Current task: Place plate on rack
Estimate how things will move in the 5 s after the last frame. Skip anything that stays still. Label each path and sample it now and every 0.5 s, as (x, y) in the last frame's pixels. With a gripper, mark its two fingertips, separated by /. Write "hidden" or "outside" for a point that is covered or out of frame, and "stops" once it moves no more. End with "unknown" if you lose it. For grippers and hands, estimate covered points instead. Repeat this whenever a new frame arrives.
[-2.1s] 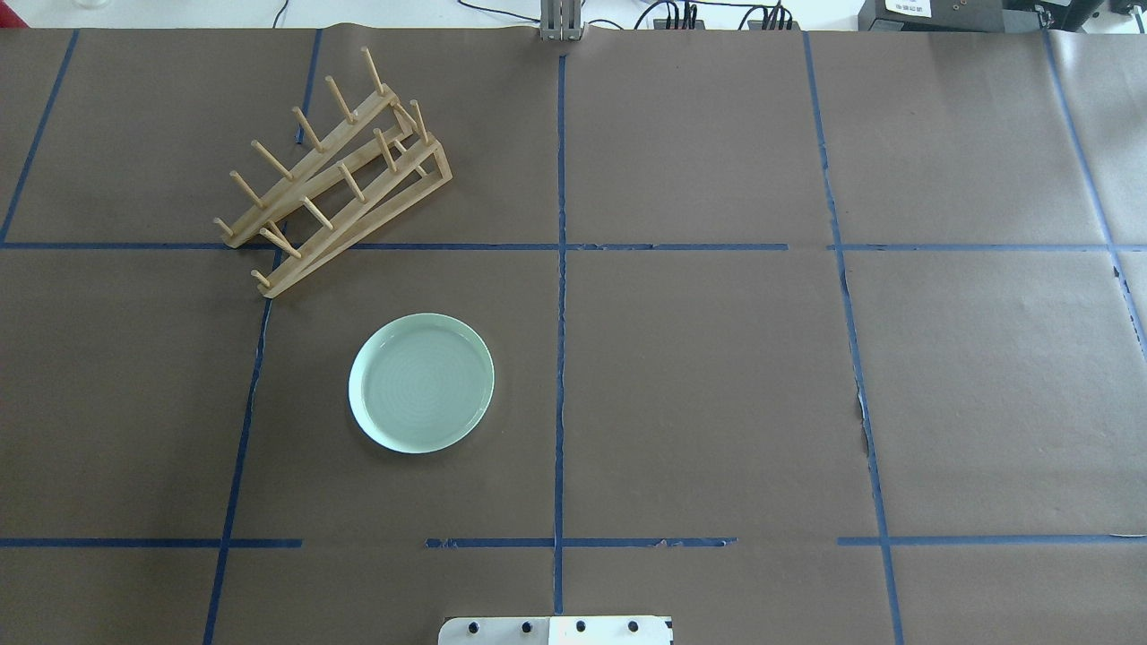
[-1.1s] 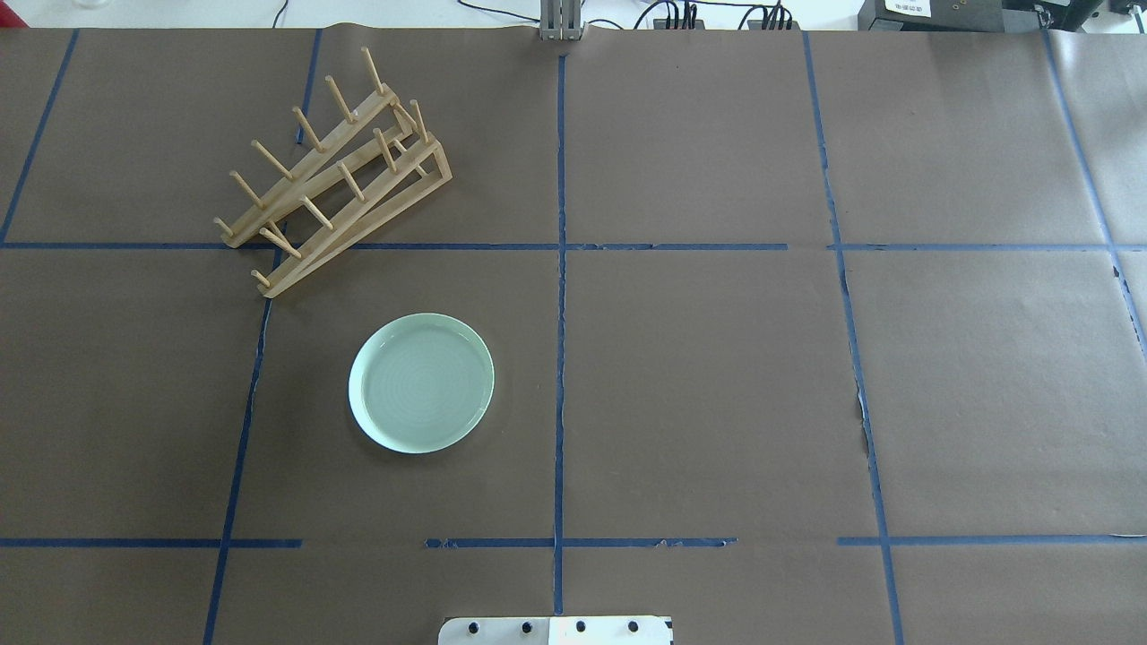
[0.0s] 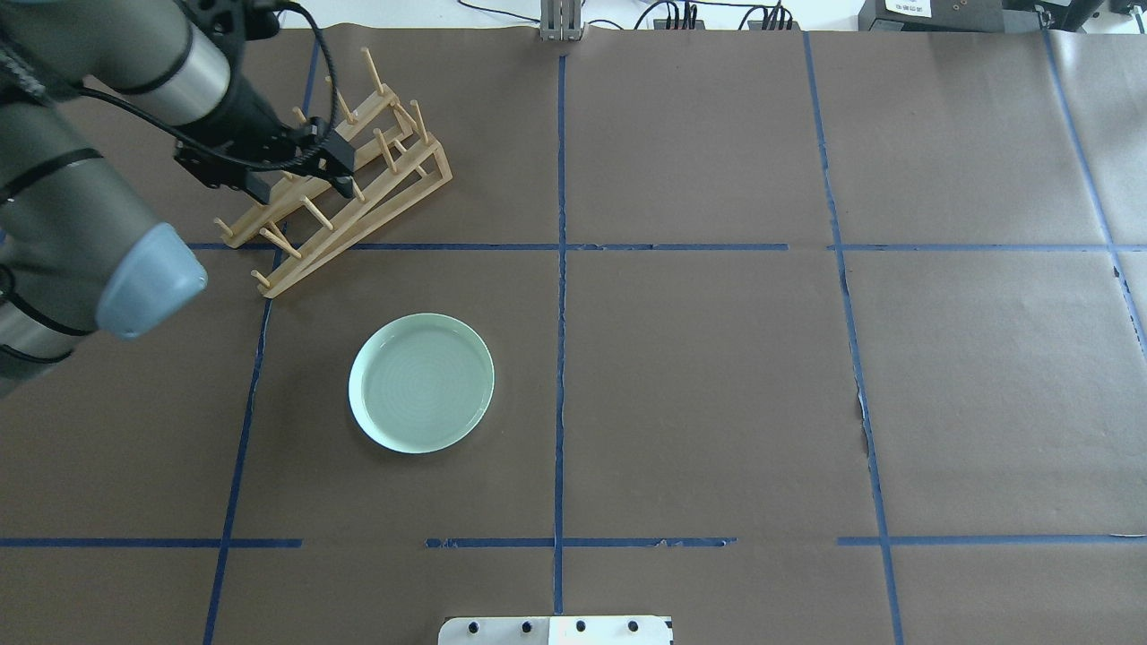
pale green plate: (421, 383) (421, 383) (421, 383) (421, 383) (421, 383) (421, 383) (424, 382) (437, 335) (455, 270) (463, 194) (435, 84)
robot's left gripper: (268, 194)/(344, 189) (434, 304)/(507, 292) (462, 357)/(529, 347) (456, 371)/(512, 363) (456, 375)/(506, 369) (462, 376)/(499, 371) (492, 369)/(494, 369) (499, 356)/(501, 356) (513, 278)/(514, 278) (511, 123)/(513, 122) outside

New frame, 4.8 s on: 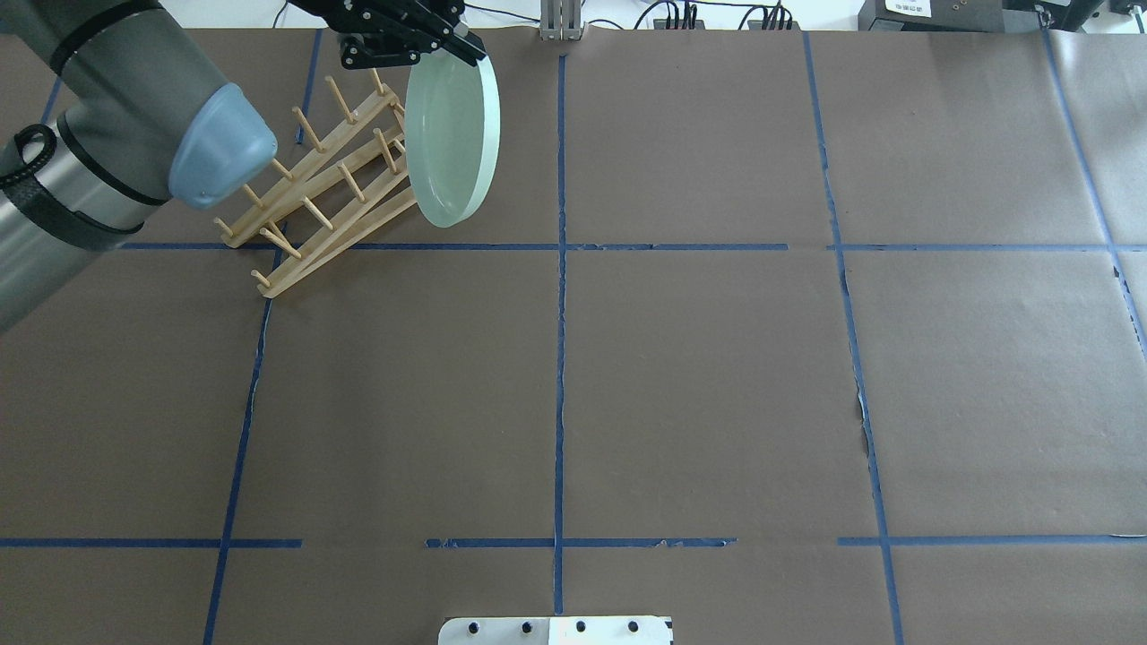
pale green plate: (452, 133) (412, 16) (377, 1) (367, 14) (361, 32) (369, 56) (375, 85) stops
robot's left gripper: (479, 52)/(480, 51) outside outside outside outside outside (361, 26)/(361, 25) (356, 35)/(357, 32) (340, 65)/(353, 7) (265, 147)/(308, 113) (123, 183)/(185, 183)

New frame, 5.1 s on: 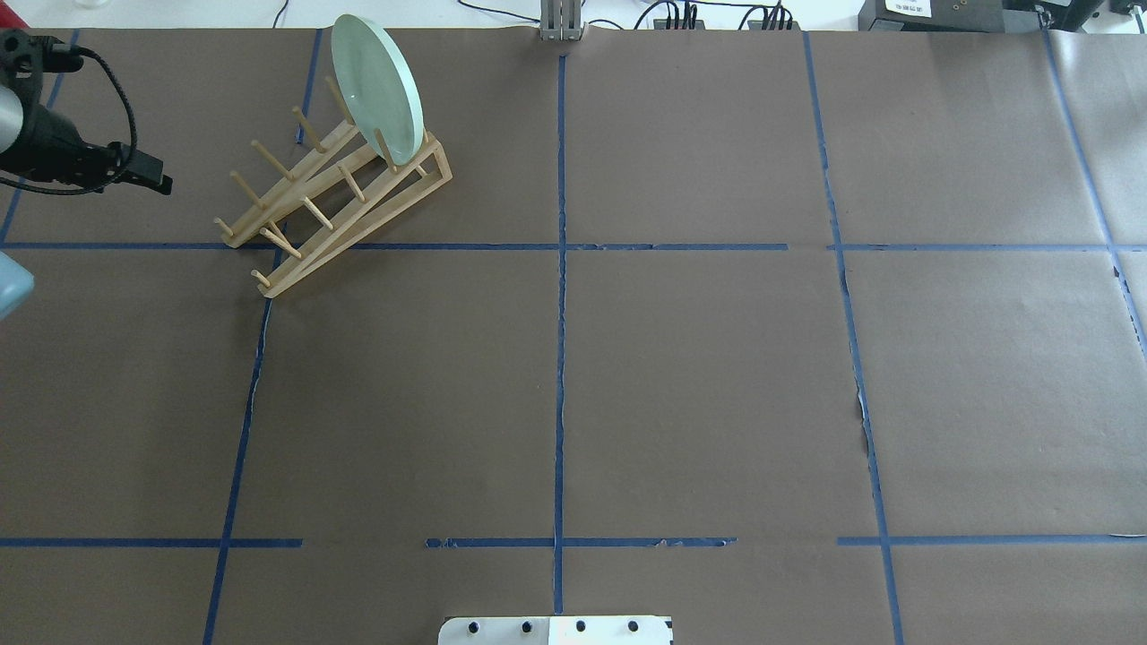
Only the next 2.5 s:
robot's left gripper: (101, 183)/(163, 187) outside outside outside outside outside

